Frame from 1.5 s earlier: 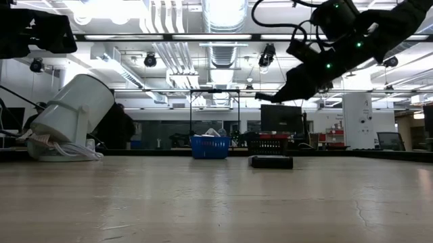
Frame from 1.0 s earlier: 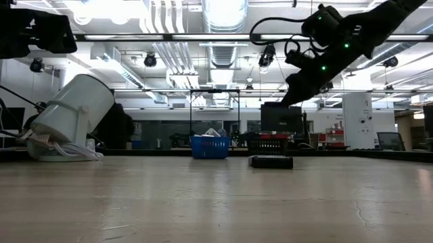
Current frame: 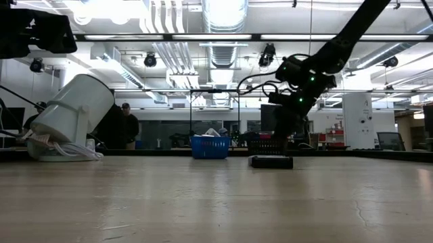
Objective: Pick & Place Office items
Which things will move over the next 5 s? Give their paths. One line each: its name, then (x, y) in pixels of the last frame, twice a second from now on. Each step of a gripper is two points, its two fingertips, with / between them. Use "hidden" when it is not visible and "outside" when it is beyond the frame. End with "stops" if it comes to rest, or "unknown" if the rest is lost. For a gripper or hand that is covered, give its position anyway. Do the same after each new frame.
robot's right gripper: (273, 142)/(276, 141) (271, 142)/(275, 141) (269, 141)/(275, 141) (266, 128)/(271, 129) (260, 92)/(264, 98) (254, 82)/(256, 88) (266, 93)/(267, 97) (271, 115)/(272, 116) (256, 142)/(258, 140) (258, 153)/(260, 149) (261, 157)/(263, 154)

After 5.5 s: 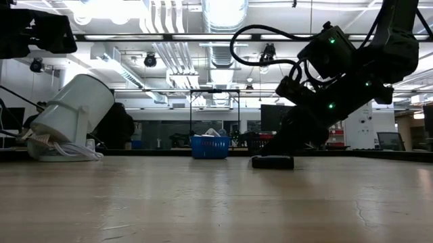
flat grey item: (271, 161) (276, 161) (276, 161) (276, 161) (276, 161) (276, 161) (275, 158) (271, 144) (271, 104) (273, 107) (274, 123)
robot's right gripper: (264, 158)/(266, 154) (268, 157)/(276, 152) (263, 141)/(270, 137) (269, 152)/(275, 148) (270, 160)/(277, 157) (271, 161)/(276, 158) (271, 161)/(275, 159) (267, 147)/(271, 146) (264, 101)/(269, 102) (269, 98)/(274, 98) (267, 125)/(272, 126)

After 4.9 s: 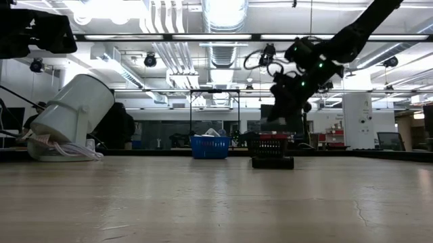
flat grey item: (275, 120) (273, 138) (271, 142) (270, 144) hidden hidden hidden hidden hidden hidden hidden
robot's right gripper: (268, 120)/(273, 121) (263, 139)/(268, 140) (265, 138)/(270, 139) (264, 138)/(270, 139) (260, 128)/(266, 131) (252, 102)/(256, 106) (252, 77)/(254, 83) (264, 87)/(264, 92) (284, 105)/(282, 110) (277, 135)/(274, 136) (276, 159)/(274, 157)

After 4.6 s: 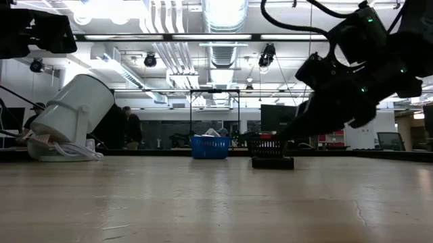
black rectangular block: (273, 163) (273, 163) (273, 163) (273, 163) (273, 163) (271, 132) (270, 93) (273, 86) (268, 112) (261, 136) (265, 138)
robot's right gripper: (278, 139)/(275, 139) (276, 158)/(273, 156) (278, 169)/(277, 166) (278, 169)/(277, 167) (278, 169)/(276, 167) (271, 146)/(270, 145) (271, 98)/(274, 97) (273, 89)/(276, 89) (270, 113)/(273, 114) (267, 136)/(271, 137) (269, 137)/(273, 138)

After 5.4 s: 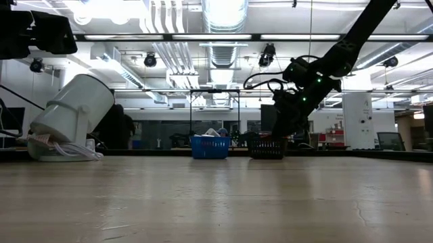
robot's right gripper: (271, 139)/(275, 140) (270, 138)/(275, 140) (269, 136)/(274, 139) (268, 135)/(274, 138) (263, 111)/(268, 118) (260, 82)/(264, 90) (253, 62)/(256, 71) (250, 46)/(251, 56) (279, 45)/(276, 53) (319, 59)/(312, 67) (328, 65)/(321, 71)

